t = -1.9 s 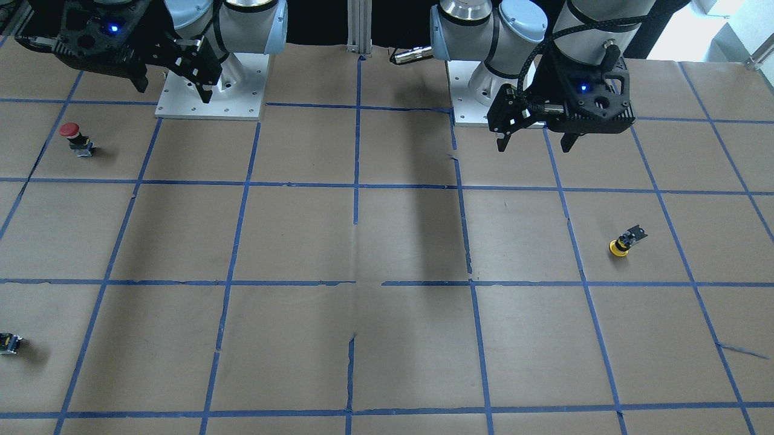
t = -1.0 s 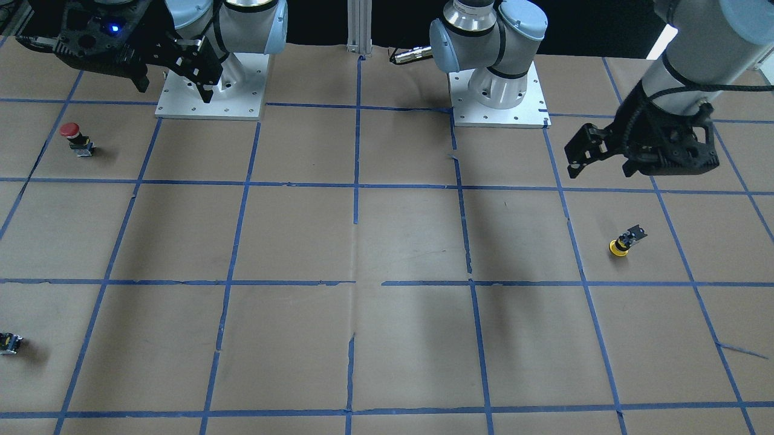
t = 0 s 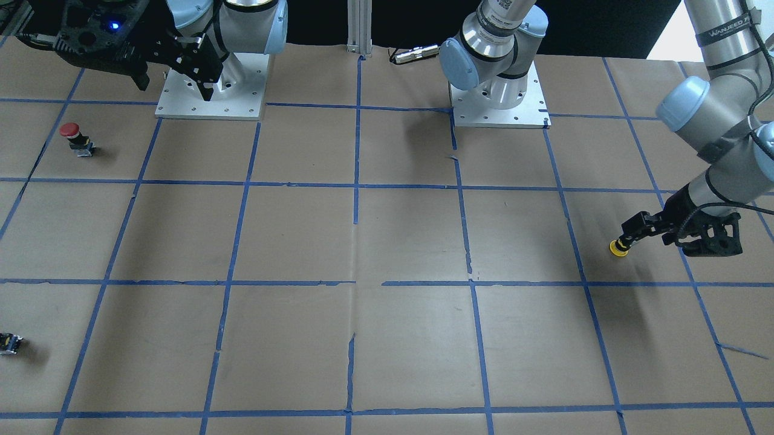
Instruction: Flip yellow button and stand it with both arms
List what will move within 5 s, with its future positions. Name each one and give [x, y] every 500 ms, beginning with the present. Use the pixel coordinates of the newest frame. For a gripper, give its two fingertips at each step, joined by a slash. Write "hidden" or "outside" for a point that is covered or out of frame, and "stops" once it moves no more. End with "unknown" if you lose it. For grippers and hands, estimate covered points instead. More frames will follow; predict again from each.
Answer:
yellow push button: [626, 240] [626, 240] [626, 240] [626, 240] [626, 240] [625, 233] [623, 223] [587, 198] [496, 149] [434, 108] [387, 73]
robot's left gripper: [661, 240]/[623, 240] [652, 240]/[616, 244] [649, 239]/[615, 244] [640, 238]/[616, 242] [642, 239]/[619, 242] [640, 240]/[623, 243] [655, 231]/[638, 232] [609, 210]/[592, 207] [515, 165]/[505, 156] [419, 99]/[411, 81] [376, 69]/[372, 44]
robot's right gripper: [207, 97]/[148, 87] [207, 97]/[148, 87] [207, 97]/[148, 87] [208, 96]/[149, 87] [211, 95]/[153, 87] [228, 92]/[172, 86] [231, 92]/[177, 83] [251, 93]/[203, 81] [271, 95]/[237, 79] [270, 92]/[251, 76] [277, 83]/[270, 65]

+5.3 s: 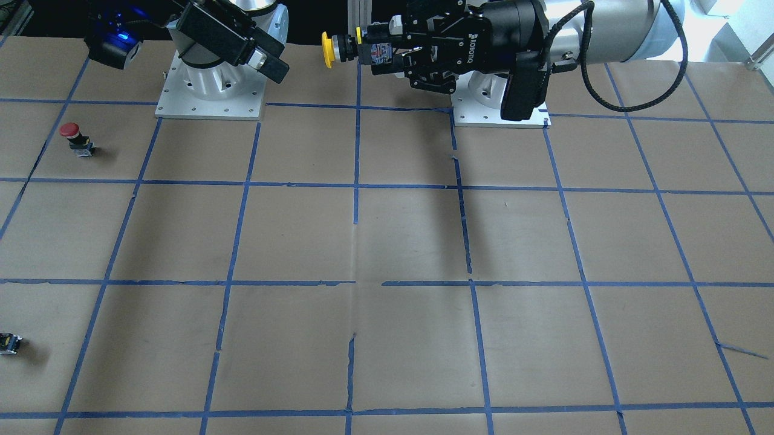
yellow push button: [357, 50] [351, 44] [346, 38] [344, 36] [344, 35] [342, 35] [324, 44] [259, 88] [195, 132] [142, 148] [89, 163]
robot's left gripper: [370, 63]/[367, 37] [360, 55]/[356, 28] [359, 53]/[355, 25] [359, 56]/[356, 28] [358, 53]/[355, 25] [358, 50]/[355, 21] [370, 66]/[364, 4] [379, 83]/[362, 31] [410, 122]/[377, 88] [475, 151]/[429, 136] [545, 161]/[490, 158]
robot's right gripper: [284, 75]/[281, 54] [309, 56]/[303, 38] [318, 56]/[310, 38] [327, 53]/[322, 42] [328, 51]/[325, 42] [327, 52]/[324, 43] [322, 55]/[319, 46] [252, 105]/[249, 96] [178, 142]/[170, 132] [123, 152]/[108, 148] [88, 167]/[65, 172]

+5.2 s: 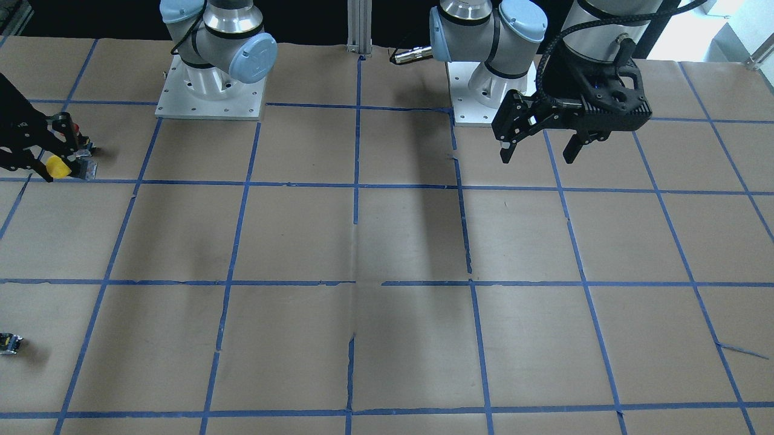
yellow push button: [70, 168] [49, 176] [33, 203] [22, 228] [37, 228] [46, 226] [53, 225] stops
robot's left gripper: [561, 160]/[505, 159] [580, 137]/[521, 139] [573, 143]/[514, 144] [567, 140]/[507, 139] [557, 143]/[497, 140] [548, 144]/[488, 138] [545, 140]/[484, 132] stops
robot's right gripper: [79, 171]/[55, 178] [59, 175]/[37, 188] [46, 196]/[27, 210] [31, 222]/[14, 237] [46, 219]/[32, 234] [55, 220]/[42, 235] [71, 207]/[57, 228] [63, 192]/[36, 229] [35, 166]/outside [28, 156]/outside [48, 166]/[6, 157]

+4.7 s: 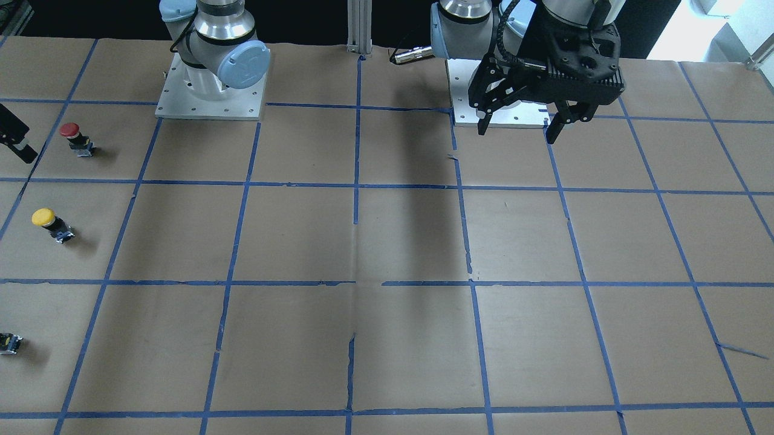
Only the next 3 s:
robot's right gripper: [32, 160]/outside [71, 166]/[32, 149] [134, 148]/[92, 126] [203, 132]/[155, 111] [212, 129]/[162, 110] stops

